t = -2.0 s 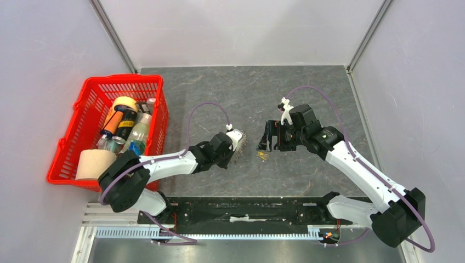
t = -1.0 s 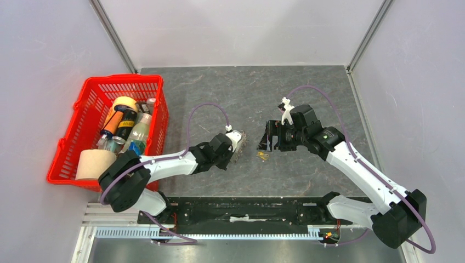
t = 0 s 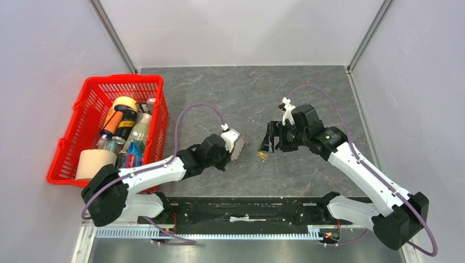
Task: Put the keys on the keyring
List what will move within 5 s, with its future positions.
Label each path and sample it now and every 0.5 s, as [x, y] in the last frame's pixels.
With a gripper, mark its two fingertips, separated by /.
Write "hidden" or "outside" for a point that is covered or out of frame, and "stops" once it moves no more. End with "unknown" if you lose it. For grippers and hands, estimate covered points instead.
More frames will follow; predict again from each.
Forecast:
metal keyring holder with red handle: [234, 150] [234, 158] [235, 181] [244, 180] [245, 177] [243, 179] [239, 189] [238, 190] [241, 182] [242, 180] [241, 184]
robot's left gripper: [230, 159]/[230, 159] [234, 163]/[234, 163] [239, 169]/[239, 169] [240, 176]/[240, 176] [241, 177]/[241, 177] [242, 177]/[242, 177] [242, 176]/[242, 176] [241, 177]/[241, 177] [240, 178]/[240, 178] [239, 172]/[239, 175] [241, 168]/[240, 171]
robot's right gripper: [260, 149]/[275, 147] [259, 150]/[271, 146] [253, 162]/[262, 153] [250, 178]/[253, 168] [247, 179]/[248, 171] [243, 177]/[244, 171] [241, 176]/[241, 173] [242, 176]/[242, 174] [241, 176]/[241, 176] [242, 174]/[242, 174] [242, 169]/[242, 169]

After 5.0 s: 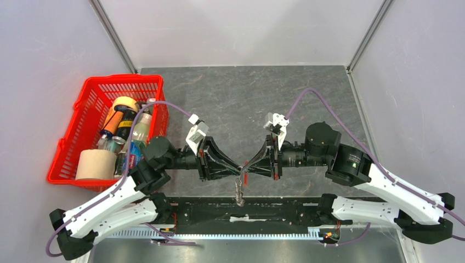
metal keyring holder with red handle: [241, 185] [241, 182] [239, 182] [239, 180] [240, 178] stops
robot's right gripper: [242, 169]/[242, 169] [243, 168]/[243, 168] [243, 167]/[243, 167] [245, 171]/[247, 162] [254, 158]/[263, 147] [266, 152]/[277, 148] [272, 155]/[281, 156] [270, 158]/[276, 160] [268, 158]/[271, 159] [269, 158]/[269, 159] [272, 158]/[272, 158]

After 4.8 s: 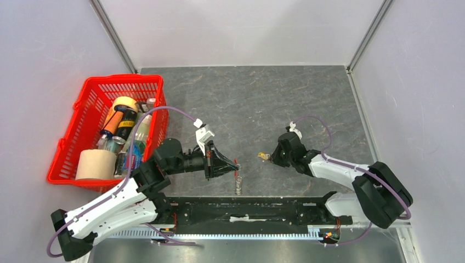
metal keyring holder with red handle: [238, 177] [238, 177] [236, 171] stops
small key with yellow tag: [264, 156] [266, 153] [264, 156] [256, 160] [249, 161] [244, 160] [243, 160] [242, 161] stops
robot's left gripper: [238, 167]/[238, 167] [238, 168]/[238, 168] [237, 161]/[237, 161] [235, 154]/[235, 154] [235, 153]/[235, 153] [237, 156]/[237, 156] stops
robot's right gripper: [270, 159]/[270, 159] [267, 147]/[267, 147] [265, 150]/[265, 150] [251, 158]/[251, 158] [249, 155]/[249, 155] [244, 154]/[244, 154] [241, 153]/[241, 153] [240, 154]/[240, 154] [240, 154]/[240, 154] [241, 155]/[241, 155] [242, 159]/[243, 155]

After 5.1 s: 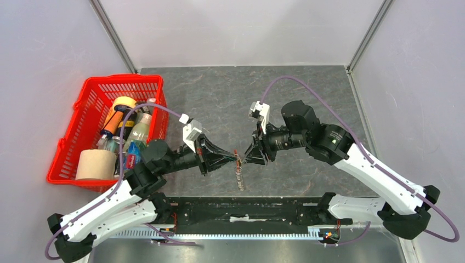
metal keyring holder with red handle: [238, 171] [237, 167] [237, 168] [237, 170] [236, 171] [235, 168] [234, 168] [234, 171] [238, 178] [242, 186] [238, 185]
small key with yellow tag: [240, 163] [241, 165] [242, 164] [241, 165] [239, 166] [240, 165] [239, 166] [238, 168] [243, 176] [246, 184] [242, 182]
robot's left gripper: [237, 157]/[237, 157] [236, 157]/[236, 157] [236, 157]/[236, 157] [236, 157]/[236, 157] [235, 157]/[235, 157] [234, 157]/[234, 157] [234, 156]/[234, 156] [234, 157]/[234, 157] [233, 163]/[233, 169] [238, 166]/[238, 171] [238, 169]/[237, 173]
robot's right gripper: [242, 160]/[245, 154] [246, 158]/[247, 151] [242, 157]/[243, 151] [239, 157]/[239, 152] [237, 158]/[238, 155] [237, 159]/[237, 156] [236, 158]/[236, 157] [235, 158]/[235, 158] [241, 168]/[241, 168] [243, 176]/[243, 176] [240, 174]/[240, 174]

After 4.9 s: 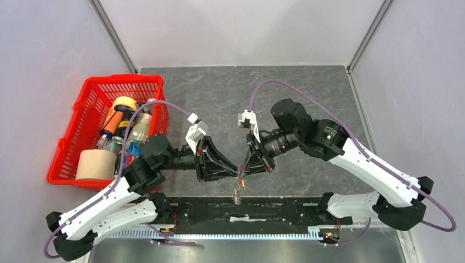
metal keyring holder with red handle: [238, 185] [237, 184] [237, 184] [237, 184] [234, 176] [230, 169] [227, 167] [224, 167] [224, 164] [223, 161] [222, 161]
small key with yellow tag: [243, 182] [241, 181] [240, 182] [240, 181] [238, 174] [233, 166] [229, 162] [228, 160] stops
robot's left gripper: [238, 169]/[237, 173] [238, 171]/[238, 172] [238, 173]/[238, 173] [238, 174]/[238, 174] [234, 165]/[234, 165] [227, 157]/[227, 157] [223, 153]/[223, 153] [222, 151]/[222, 151] [222, 150]/[222, 150] [221, 147]/[221, 147] [221, 145]/[221, 145]
robot's right gripper: [240, 174]/[240, 174] [239, 173]/[239, 173] [239, 174]/[239, 174] [239, 177]/[238, 174] [243, 174]/[242, 163] [239, 159]/[239, 148] [233, 152]/[233, 146] [229, 152]/[229, 149] stops

